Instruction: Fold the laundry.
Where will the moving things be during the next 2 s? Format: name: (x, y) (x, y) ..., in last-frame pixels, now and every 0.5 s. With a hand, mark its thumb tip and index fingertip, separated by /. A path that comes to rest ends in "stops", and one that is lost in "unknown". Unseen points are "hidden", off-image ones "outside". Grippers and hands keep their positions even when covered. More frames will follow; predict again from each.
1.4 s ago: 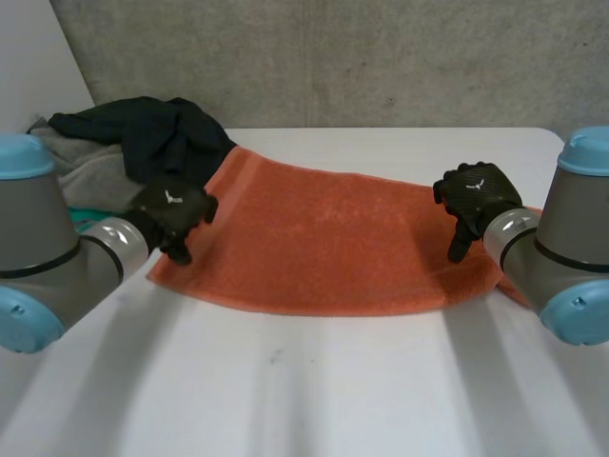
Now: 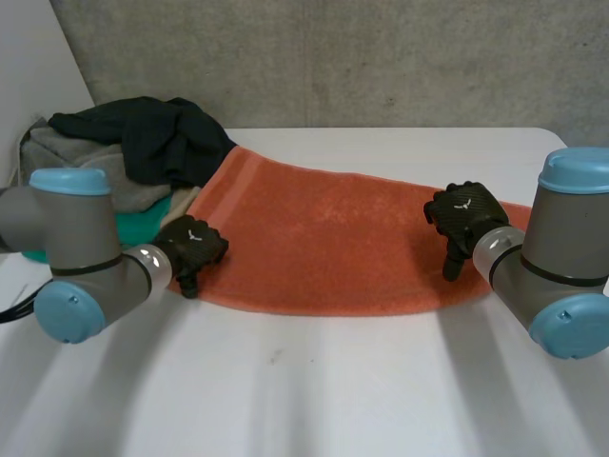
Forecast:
orange towel: (350, 239) (356, 235) (366, 233) (368, 241) (352, 257)
left robot hand: (190, 294)/(218, 262) (191, 259)/(209, 238) (185, 232)/(198, 218) (181, 220)/(194, 207) (192, 215)/(206, 201)
right robot hand: (449, 278)/(430, 222) (460, 285)/(441, 228) (489, 275)/(470, 230) (502, 246)/(472, 208) (461, 228)/(410, 170)

